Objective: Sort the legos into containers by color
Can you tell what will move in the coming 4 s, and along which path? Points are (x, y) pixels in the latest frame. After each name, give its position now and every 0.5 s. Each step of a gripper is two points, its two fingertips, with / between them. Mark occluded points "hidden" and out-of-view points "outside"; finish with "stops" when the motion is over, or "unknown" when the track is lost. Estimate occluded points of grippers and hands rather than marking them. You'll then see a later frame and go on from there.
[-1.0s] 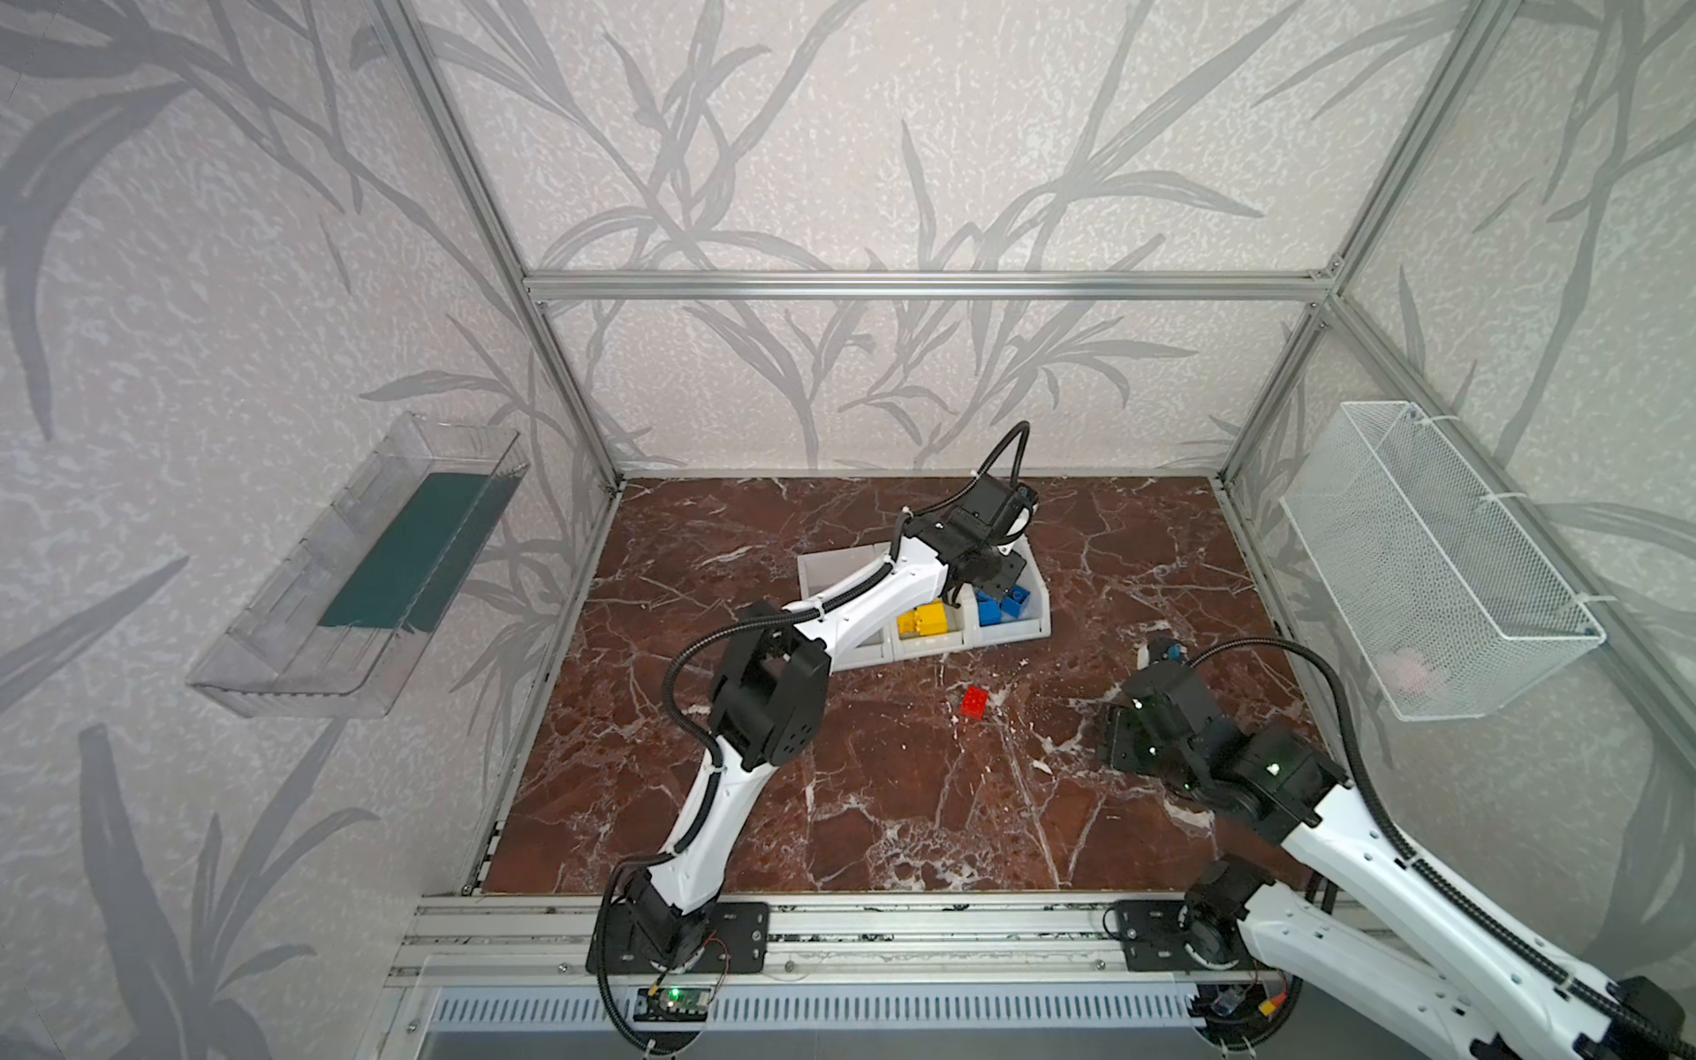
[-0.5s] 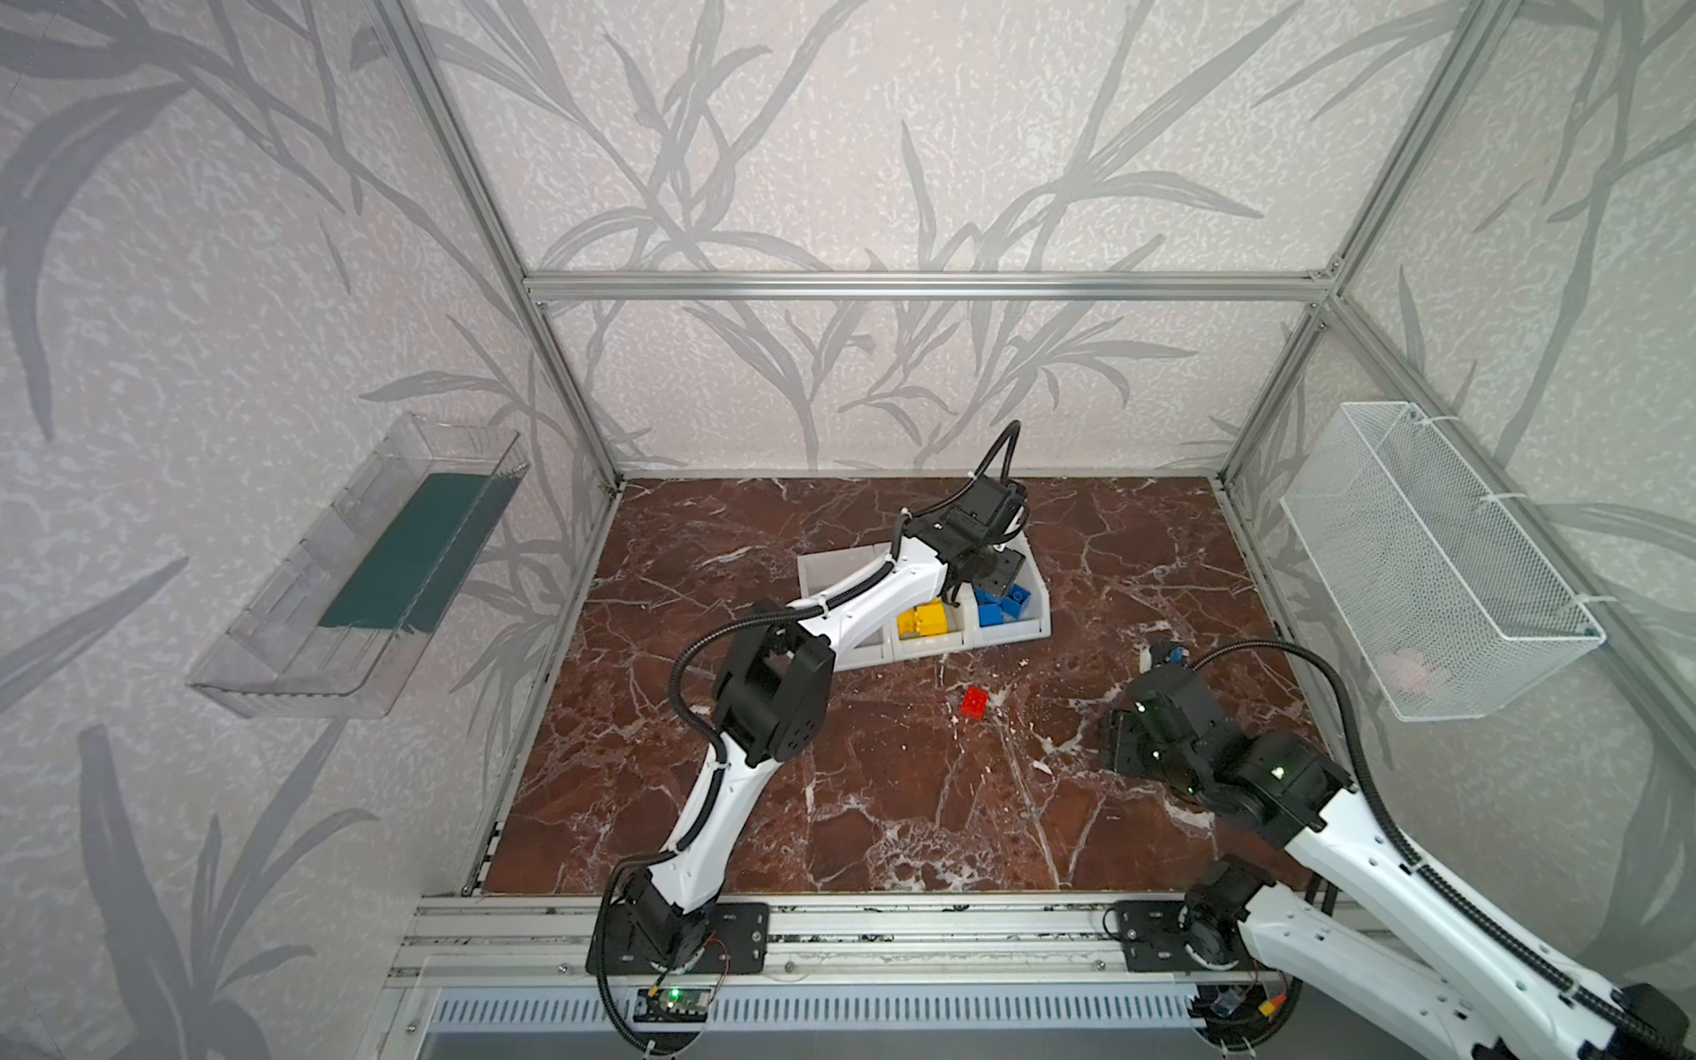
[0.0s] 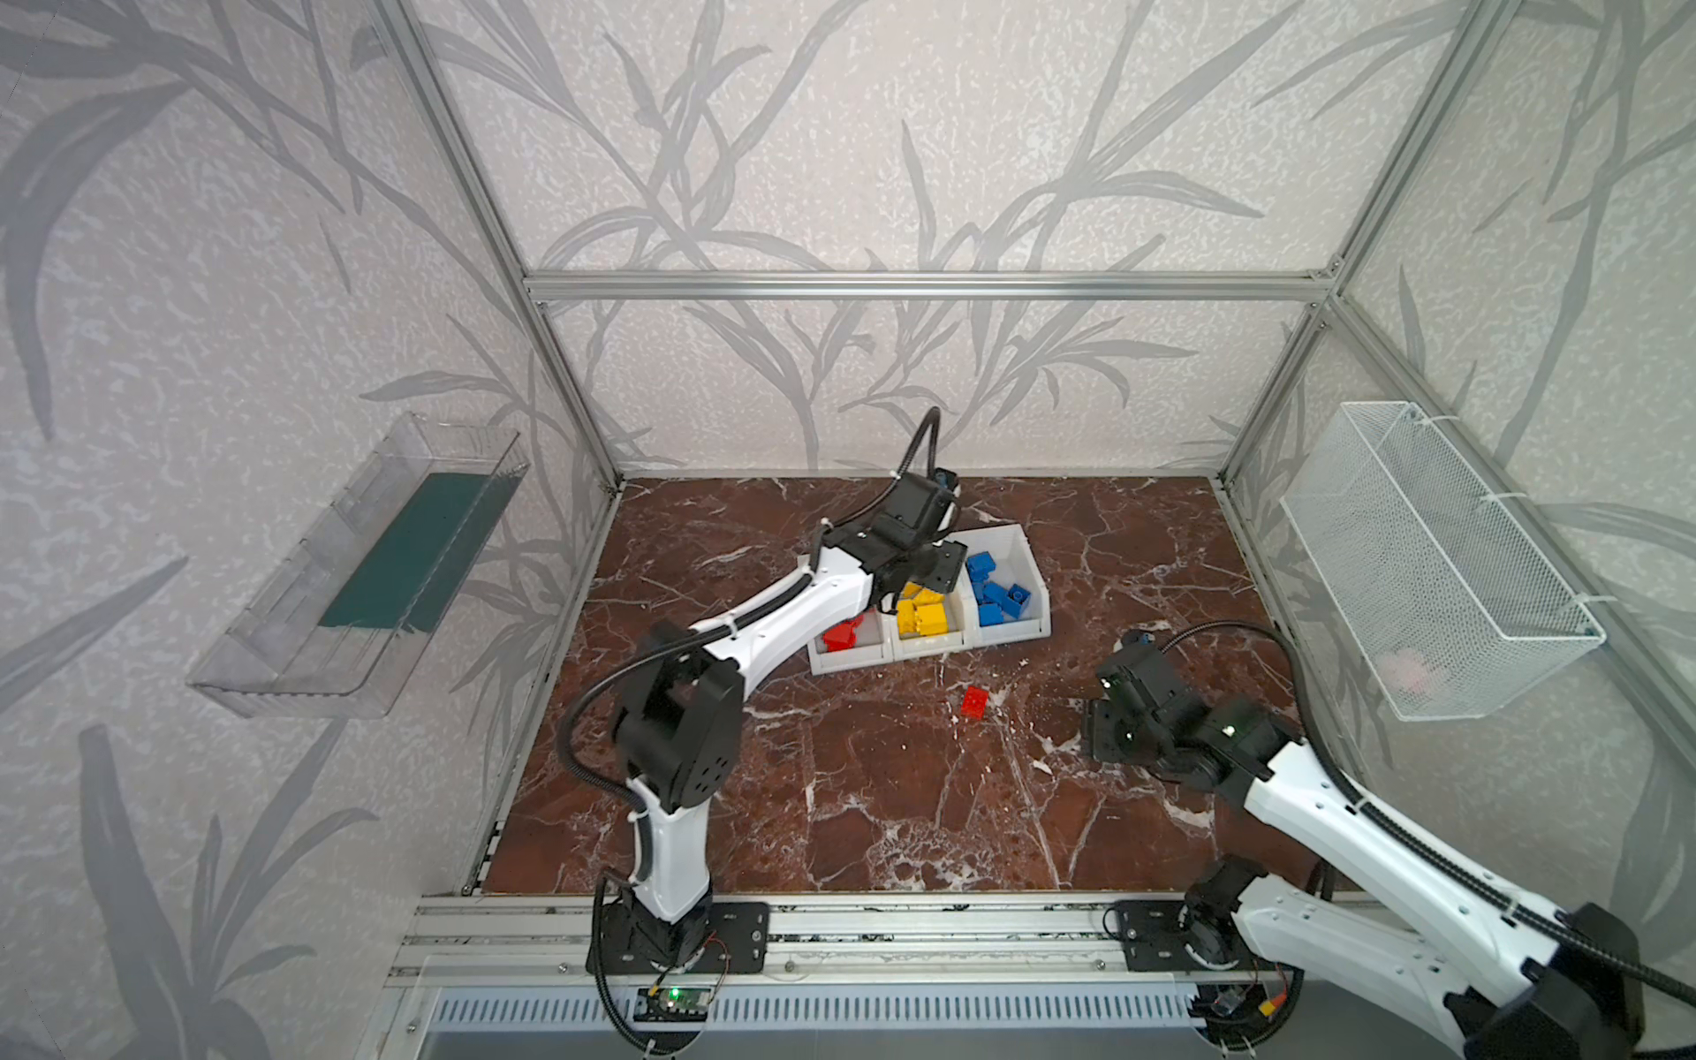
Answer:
red lego brick: (972, 702) (972, 702) hidden hidden hidden (864, 627) stops
left gripper: (912, 586)/(946, 591) (823, 640)/(855, 646) (793, 678)/(825, 682) (780, 698)/(812, 700) (771, 701)/(803, 704) (758, 703)/(791, 706) (701, 706)/(734, 705) (647, 694)/(677, 695) (710, 662)/(745, 657)
right gripper: (1089, 753)/(1094, 715) (987, 713)/(1014, 702) (958, 706)/(989, 704) (941, 690)/(966, 686) (872, 633)/(895, 625) (861, 622)/(888, 614) (958, 633)/(975, 617) (1104, 676)/(1104, 646) (1094, 670)/(1094, 644)

